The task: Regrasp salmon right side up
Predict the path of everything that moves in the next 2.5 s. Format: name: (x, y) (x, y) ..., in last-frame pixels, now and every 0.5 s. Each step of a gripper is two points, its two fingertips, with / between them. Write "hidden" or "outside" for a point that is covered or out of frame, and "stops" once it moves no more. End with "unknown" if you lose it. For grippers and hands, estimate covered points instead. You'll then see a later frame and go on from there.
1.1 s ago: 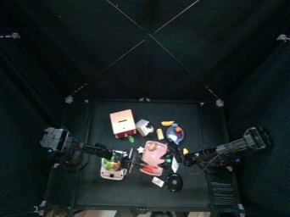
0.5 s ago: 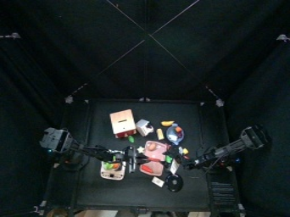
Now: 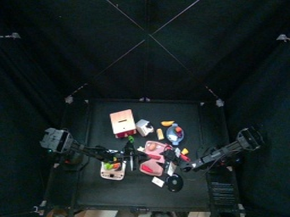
robot's left gripper: (149, 156)/(149, 161) (149, 153)/(149, 156) (149, 153)/(150, 155) stops
robot's right gripper: (157, 164)/(161, 155) (155, 163)/(159, 153) (155, 162)/(159, 152) (155, 160)/(158, 153) stops

